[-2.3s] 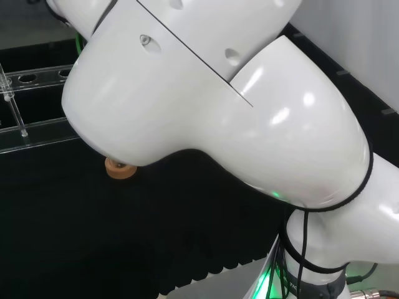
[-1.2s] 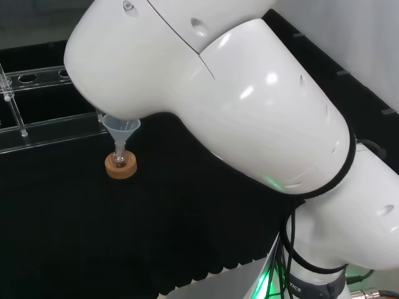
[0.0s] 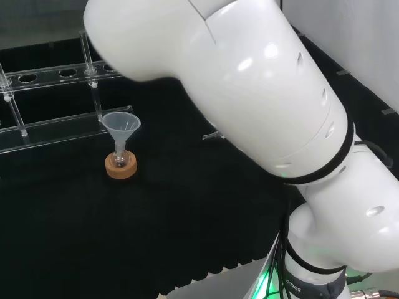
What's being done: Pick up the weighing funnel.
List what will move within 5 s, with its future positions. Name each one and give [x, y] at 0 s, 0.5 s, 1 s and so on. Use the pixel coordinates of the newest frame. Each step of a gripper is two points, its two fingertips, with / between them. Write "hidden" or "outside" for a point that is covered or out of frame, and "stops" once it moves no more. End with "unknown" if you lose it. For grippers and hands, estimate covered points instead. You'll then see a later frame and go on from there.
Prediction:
robot gripper: [213, 94]/[207, 78] [234, 100]/[228, 83] [244, 106]/[238, 90] [242, 113]/[235, 97] [237, 121]/[229, 105] [232, 126]/[223, 110] [229, 129]/[219, 115] [226, 133]/[217, 120] [223, 137]/[214, 125] [219, 141]/[210, 130] [218, 142]/[211, 129]

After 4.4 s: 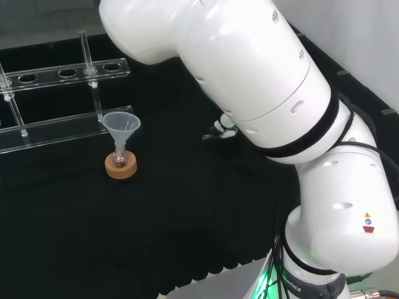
robot gripper: [219, 141]/[210, 130] [218, 142]/[211, 129] [217, 142]/[211, 128] [215, 143]/[211, 127] [218, 145]/[214, 128] [218, 138]/[216, 132] [218, 135]/[216, 130] [218, 134]/[216, 129] [218, 133]/[216, 128] [218, 130]/[217, 125] [218, 128]/[217, 123]

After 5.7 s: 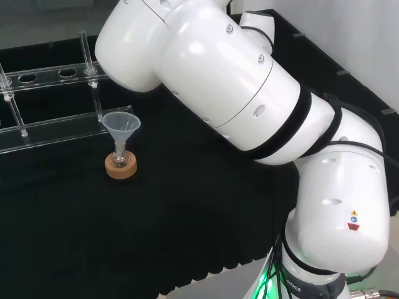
robot gripper: [219, 125]/[218, 120] [219, 123]/[218, 118] [219, 125]/[218, 120] [219, 124]/[218, 119] [220, 123]/[219, 118] [222, 122]/[220, 117] [223, 119]/[221, 114] [224, 115]/[223, 110] [224, 108]/[223, 103] [224, 102]/[223, 97] [224, 95]/[223, 90]

